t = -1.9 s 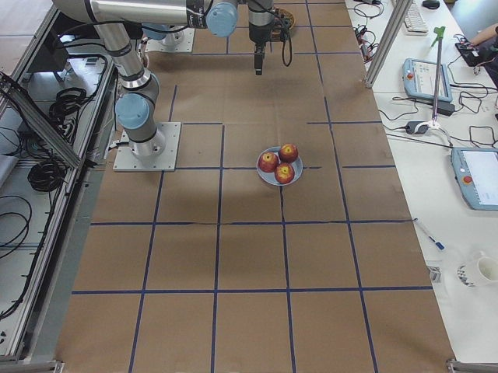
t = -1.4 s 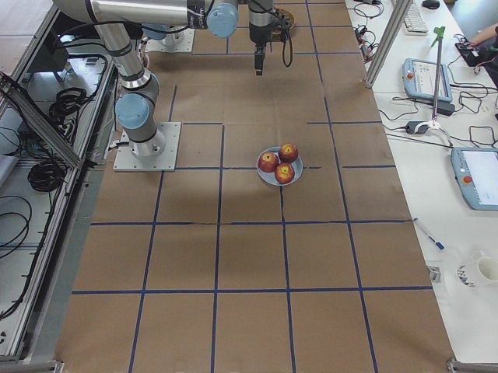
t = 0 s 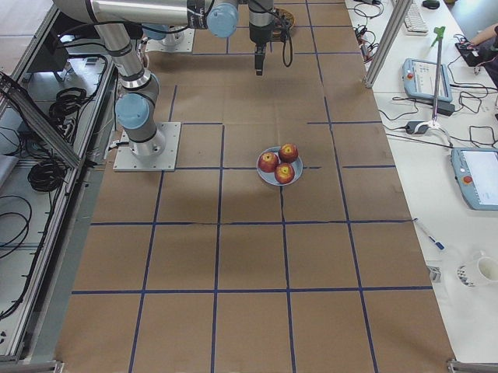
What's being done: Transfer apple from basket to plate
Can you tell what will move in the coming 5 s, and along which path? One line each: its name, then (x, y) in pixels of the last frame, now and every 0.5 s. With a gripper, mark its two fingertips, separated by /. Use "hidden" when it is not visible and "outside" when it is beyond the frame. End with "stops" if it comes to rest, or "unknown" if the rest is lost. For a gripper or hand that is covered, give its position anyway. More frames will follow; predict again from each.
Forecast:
robot's left gripper: outside outside outside outside outside (259, 2)/(252, 8) (271, 7)/(264, 13) (276, 13)/(269, 19) (277, 19)/(270, 25) (276, 23)/(270, 28) (277, 24)/(273, 27)

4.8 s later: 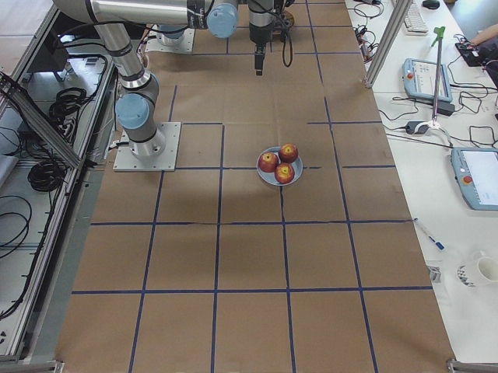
robot's left gripper: (276, 24)/(271, 28) (283, 24)/(279, 28) (284, 39)/(281, 45) (278, 61)/(276, 68) (276, 74)/(274, 81) (274, 78)/(272, 85) (274, 75)/(271, 86) (279, 57)/(275, 69) (274, 2)/(271, 12) outside outside
robot's right gripper: (262, 59)/(259, 75) (262, 59)/(259, 75) (262, 59)/(259, 75) (262, 60)/(259, 75) (262, 60)/(259, 75) (262, 60)/(259, 75) (262, 60)/(259, 75) (262, 60)/(259, 75) (263, 59)/(260, 75) (270, 57)/(267, 72) (275, 46)/(274, 60)

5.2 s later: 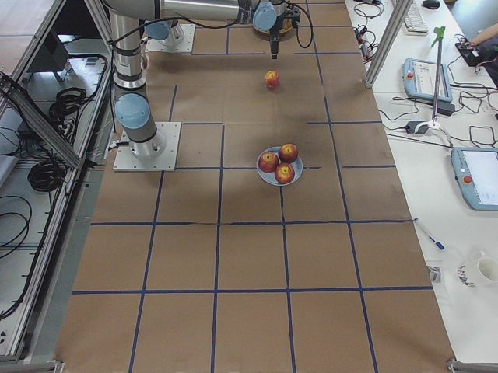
red-yellow apple: (272, 79) (272, 79) (272, 79) (272, 79) (273, 80) (280, 83) (287, 85) (288, 104) (285, 129) (283, 149) (282, 151)
robot's right gripper: (274, 46)/(274, 59) (270, 56)/(271, 69) (274, 67)/(275, 79) (274, 76)/(276, 88) (275, 79)/(276, 87) (282, 68)/(282, 75) (289, 74)/(291, 82) (291, 114)/(295, 124) (286, 141)/(290, 151) (283, 148)/(288, 158) (283, 151)/(287, 162)

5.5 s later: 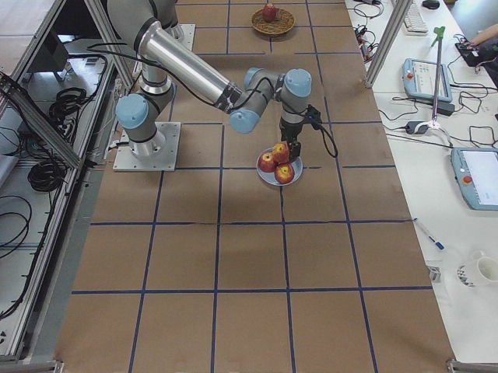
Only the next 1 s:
robot's right gripper: (284, 141)/(291, 158) (281, 105)/(286, 121) (266, 63)/(267, 78)

